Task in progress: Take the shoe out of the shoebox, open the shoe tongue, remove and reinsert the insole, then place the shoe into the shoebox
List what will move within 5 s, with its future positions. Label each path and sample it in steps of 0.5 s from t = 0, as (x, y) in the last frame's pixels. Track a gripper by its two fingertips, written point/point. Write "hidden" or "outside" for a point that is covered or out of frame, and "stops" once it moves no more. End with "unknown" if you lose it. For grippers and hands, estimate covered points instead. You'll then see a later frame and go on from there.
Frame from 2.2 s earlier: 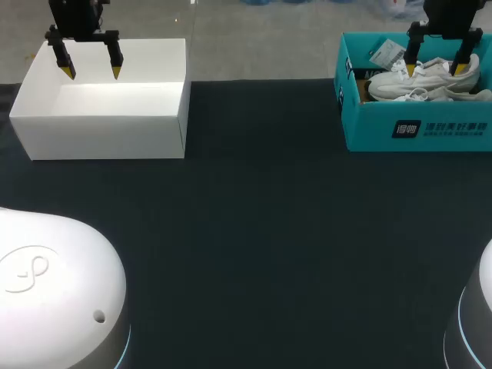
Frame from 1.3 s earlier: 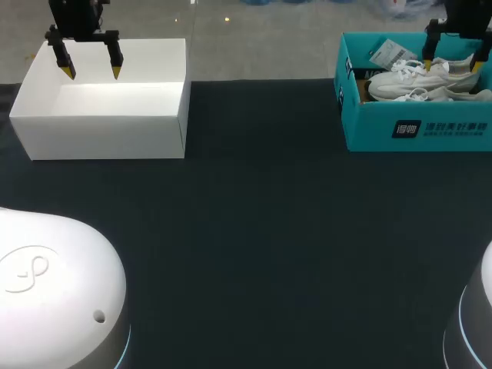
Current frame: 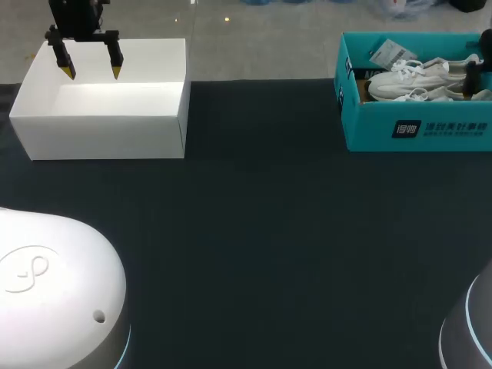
white sneaker: (432, 110) (432, 110) (430, 106) (435, 92) (450, 55) (449, 42) (425, 62) (385, 109) (347, 153) (328, 176) (329, 178)
robot's right gripper: (469, 103)/outside (469, 115)/outside (486, 115)/(490, 115) outside outside outside outside (471, 108)/(477, 108) (423, 165)/(430, 165) (412, 177)/(419, 177) (415, 179)/(421, 179)

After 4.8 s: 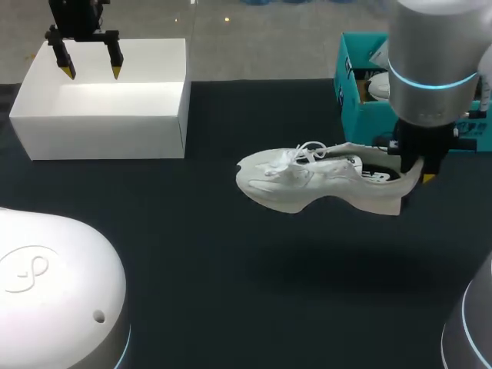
white sneaker: (329, 178) (330, 178) (330, 178) (330, 179) (306, 191) (275, 231) (269, 262) (265, 279) stops
robot's right gripper: (414, 178)/(421, 179) (415, 179)/(422, 179) (415, 179)/(422, 179) (415, 179)/(422, 179) (394, 184)/(401, 184) (360, 214)/(366, 214) (348, 245)/(353, 244) (338, 260)/(344, 259) (311, 250)/(347, 241) (321, 258)/(360, 235) (331, 282)/(356, 248)

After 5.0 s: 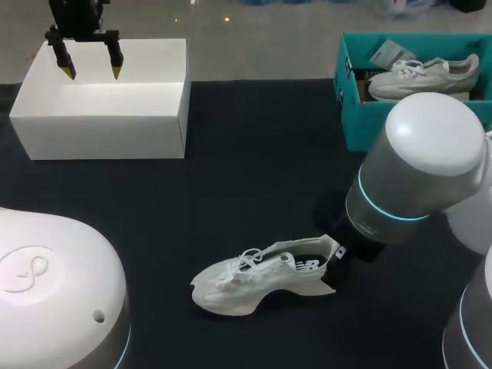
robot's right gripper: (331, 282)/(356, 248) (349, 289)/(356, 250) (390, 268)/(387, 239) (398, 266)/(394, 230) (398, 274)/(400, 234) (400, 273)/(404, 232) (386, 276)/(391, 235) (375, 264)/(378, 224) (372, 266)/(373, 226) (371, 268)/(371, 228) (349, 281)/(344, 241)

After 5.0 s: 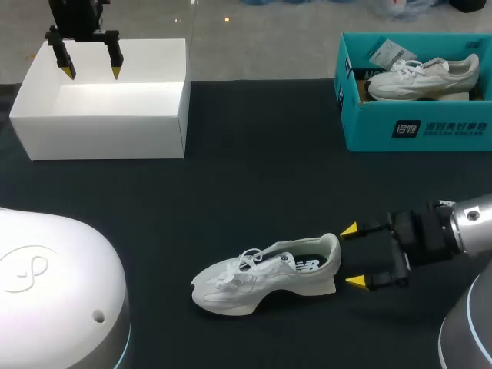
white sneaker: (265, 277) (265, 277) (265, 277) (264, 275) (265, 273) (274, 268) stops
robot's left gripper: (76, 78)/(115, 77) (76, 78)/(115, 77) (76, 78)/(115, 77) (76, 78)/(115, 77) (76, 78)/(115, 77) (76, 78)/(115, 77) (76, 78)/(115, 77) (76, 78)/(115, 77) (76, 78)/(115, 77) (104, 72)/(144, 73) (154, 77)/(194, 83)
robot's right gripper: (349, 281)/(344, 241) (334, 277)/(325, 240) (326, 288)/(315, 253) (317, 290)/(307, 256) (313, 289)/(307, 257) (321, 289)/(320, 256) stops

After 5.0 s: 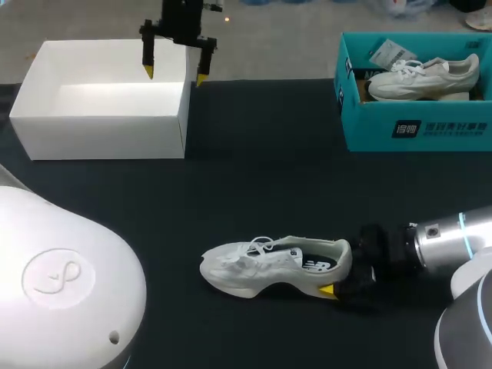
robot's left gripper: (154, 77)/(194, 83) (180, 91)/(219, 102) (186, 97)/(226, 107) (191, 130)/(234, 136) (211, 176)/(255, 178) (225, 186)/(269, 191) (246, 205)/(292, 206) (255, 240)/(300, 246) (258, 246)/(300, 254) (264, 247)/(304, 258) (243, 243)/(284, 253)

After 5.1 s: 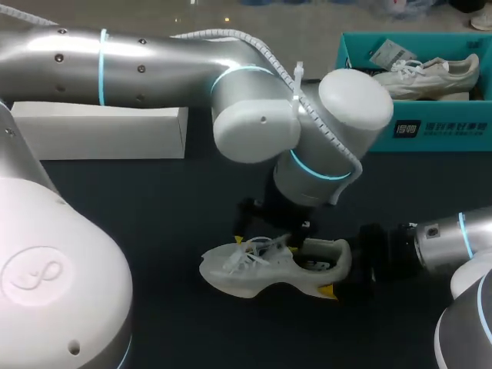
robot's left gripper: (241, 242)/(282, 250) (267, 245)/(280, 246) (255, 242)/(257, 241) (217, 249)/(219, 248) (208, 268)/(213, 267) (206, 255)/(242, 251) (217, 247)/(257, 257) (224, 233)/(250, 262) (266, 229)/(270, 246) (281, 238)/(281, 239) (300, 241)/(300, 242)

